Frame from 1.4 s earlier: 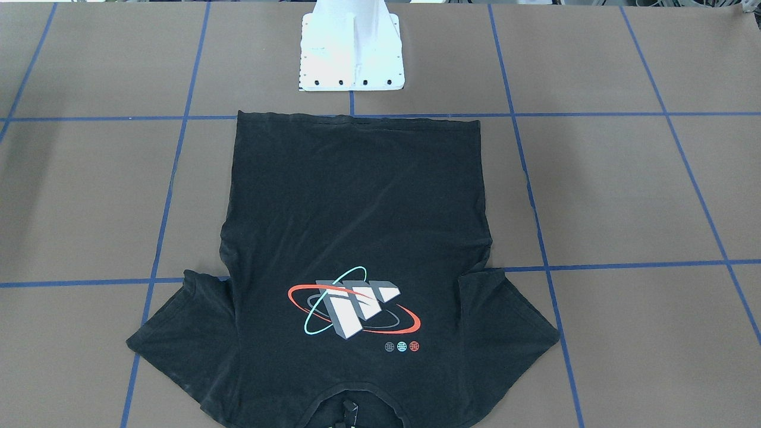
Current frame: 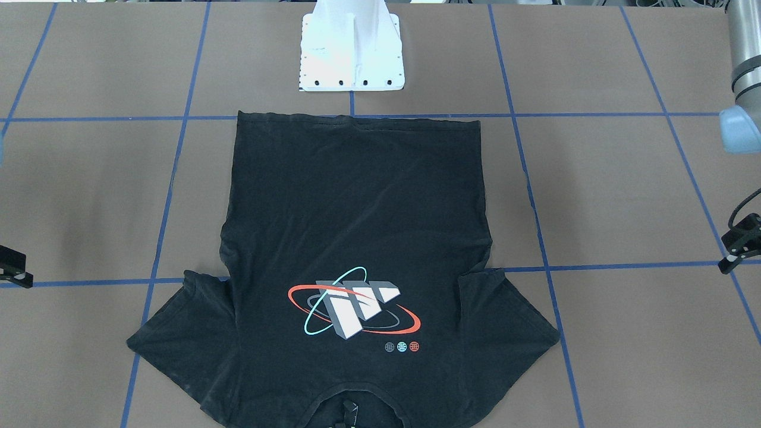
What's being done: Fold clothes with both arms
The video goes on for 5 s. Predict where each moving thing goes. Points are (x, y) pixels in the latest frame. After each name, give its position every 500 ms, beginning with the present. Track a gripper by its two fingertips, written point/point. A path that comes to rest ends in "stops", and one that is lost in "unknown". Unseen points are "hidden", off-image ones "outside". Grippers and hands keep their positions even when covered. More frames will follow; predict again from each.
black printed T-shirt: (352, 285) (352, 285) (352, 285) (352, 285) (352, 285) (352, 285) (352, 285) (355, 284) (361, 282) stops
robot's left gripper: outside/(722, 271) (759, 301)/(709, 288) stops
robot's right gripper: (34, 284)/outside (97, 321)/(45, 339) (136, 336)/(93, 351) (146, 336)/(110, 347) (147, 335)/(117, 345) (141, 338)/(128, 343) (141, 338)/(141, 338) (146, 322)/(146, 322) (232, 327)/(232, 327) (316, 348)/(315, 348) (322, 353)/(322, 353)

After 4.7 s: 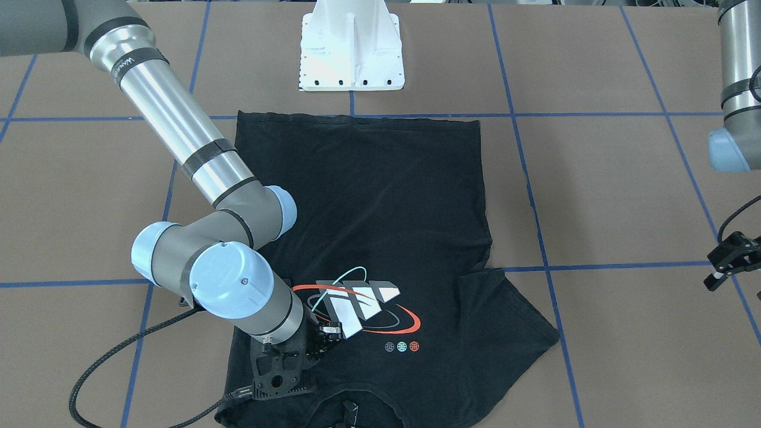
robot's left gripper: (759, 301)/(709, 288) (758, 301)/(708, 289) (727, 304)/(680, 293) (642, 319)/(599, 310) (584, 333)/(545, 327) (569, 339)/(535, 336) (566, 341)/(536, 337) (563, 339)/(535, 336) (561, 337)/(535, 335) (555, 336)/(534, 334) (544, 336)/(543, 336)
robot's right gripper: (321, 351)/(321, 351) (323, 354)/(322, 354) (345, 351)/(307, 356) (316, 330)/(268, 336) (283, 295)/(238, 303) stops

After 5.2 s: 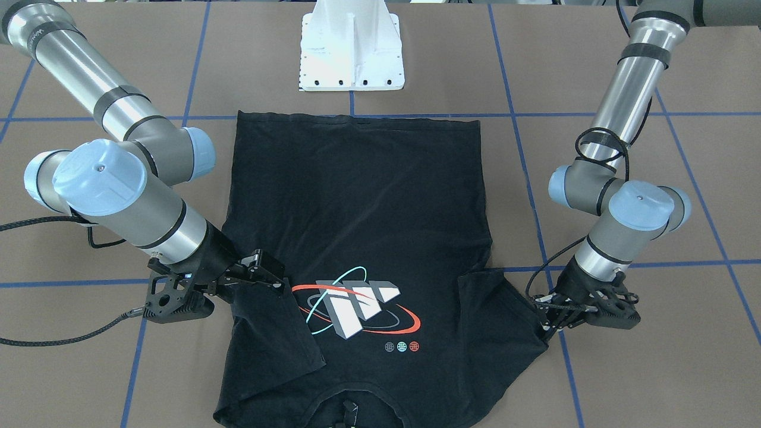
robot's left gripper: (542, 336)/(542, 336) (524, 322)/(523, 322) (479, 325)/(479, 325) (424, 347)/(424, 347) (392, 336)/(391, 336) (389, 333)/(382, 335) (426, 280)/(392, 284) (482, 197)/(449, 195) (510, 166)/(477, 160) (518, 166)/(485, 159) (521, 167)/(487, 160)
robot's right gripper: (282, 290)/(236, 297) (281, 290)/(236, 297) (279, 290)/(234, 297) (274, 292)/(229, 299) (268, 293)/(223, 299) (266, 293)/(221, 298) (262, 267)/(221, 269) (233, 189)/(197, 192) (236, 135)/(202, 138) (254, 115)/(221, 119) (256, 110)/(227, 114)

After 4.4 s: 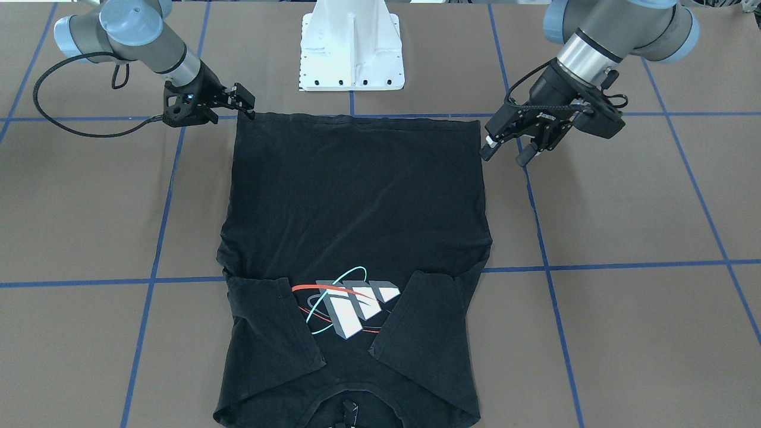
robot's left gripper: (517, 166)/(484, 159) (521, 167)/(487, 160) (521, 167)/(488, 161) (522, 167)/(488, 160) (523, 167)/(489, 160) (525, 167)/(491, 161) (526, 167)/(492, 161) (531, 168)/(498, 163) (537, 155)/(507, 152) (509, 130)/(480, 130) (493, 125)/(464, 127)
robot's right gripper: (253, 117)/(220, 121) (256, 111)/(226, 114) (258, 109)/(232, 111) (254, 110)/(234, 112) (252, 112)/(235, 113) (251, 112)/(236, 113) (245, 112)/(244, 112) (246, 104)/(246, 105) (251, 97)/(251, 97) (253, 87)/(253, 87) (254, 82)/(253, 82)

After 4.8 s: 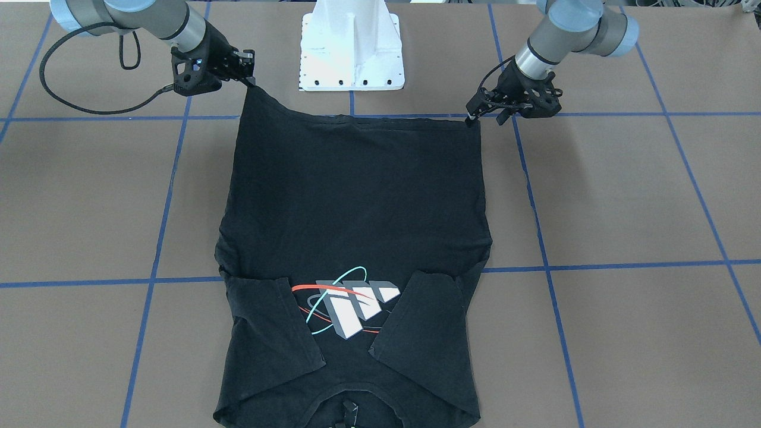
black printed T-shirt: (352, 270) (352, 270) (352, 270) (352, 270) (352, 270) (352, 270) (351, 259) (348, 235) (345, 212) (341, 184) (339, 189)
robot's left gripper: (496, 124)/(468, 126) (486, 128)/(456, 131) (483, 127)/(454, 130) (480, 126)/(454, 129) (478, 127)/(457, 129) (472, 127)/(462, 128) (466, 123)/(465, 123) (463, 92)/(462, 92) (457, 52)/(456, 52) (455, 25)/(454, 25) (461, 36)/(460, 36)
robot's right gripper: (254, 83)/(253, 83) (254, 81)/(254, 81) (254, 81)/(254, 81) (254, 81)/(253, 81) (253, 81)/(253, 81) (253, 81)/(253, 81) (252, 79)/(252, 79) (245, 61)/(245, 61) (223, 23)/(222, 23) (210, 5)/(209, 5) (194, 38)/(193, 38)

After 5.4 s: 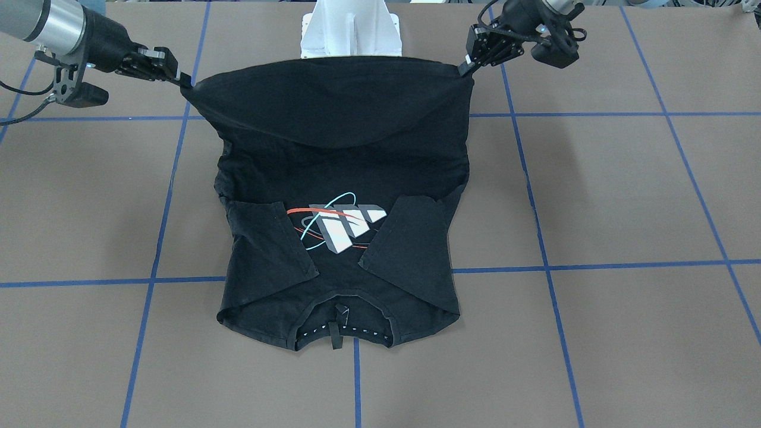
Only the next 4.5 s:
black printed T-shirt: (338, 196) (340, 229) (340, 245) (339, 251) (339, 255) (340, 257) (343, 261) (346, 264) stops
robot's left gripper: (461, 74)/(461, 74) (492, 155)/(491, 155) (509, 196)/(508, 196) (490, 223)/(490, 224) (474, 262)/(473, 263) (486, 278)/(485, 278) (505, 293)/(504, 293) (513, 299)/(512, 299) (503, 294)/(502, 294) (500, 285)/(489, 292)
robot's right gripper: (190, 82)/(189, 82) (197, 141)/(196, 141) (174, 188)/(173, 188) (177, 230)/(177, 229) (188, 247)/(187, 247) (180, 260)/(180, 260) (168, 277)/(168, 277) (169, 284)/(168, 284) (183, 284)/(183, 283) (188, 281)/(187, 281)

